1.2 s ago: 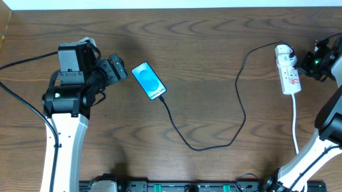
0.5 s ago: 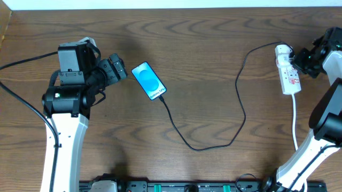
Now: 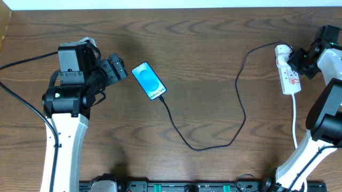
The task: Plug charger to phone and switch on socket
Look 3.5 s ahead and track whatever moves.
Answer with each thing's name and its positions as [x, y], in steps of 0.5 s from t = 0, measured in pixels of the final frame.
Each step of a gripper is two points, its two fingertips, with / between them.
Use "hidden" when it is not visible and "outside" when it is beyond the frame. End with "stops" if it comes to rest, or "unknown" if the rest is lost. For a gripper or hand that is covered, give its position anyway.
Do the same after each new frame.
left gripper: [121, 62]/[126, 76] [121, 62]/[126, 76] [121, 62]/[126, 76] [121, 62]/[126, 76] [121, 62]/[126, 76] [119, 65]/[126, 78] [109, 83]/[125, 89] [99, 101]/[124, 101]
right gripper: [287, 63]/[287, 61] [307, 64]/[301, 54] [286, 81]/[305, 75] [268, 97]/[306, 95] [262, 105]/[295, 106] stops

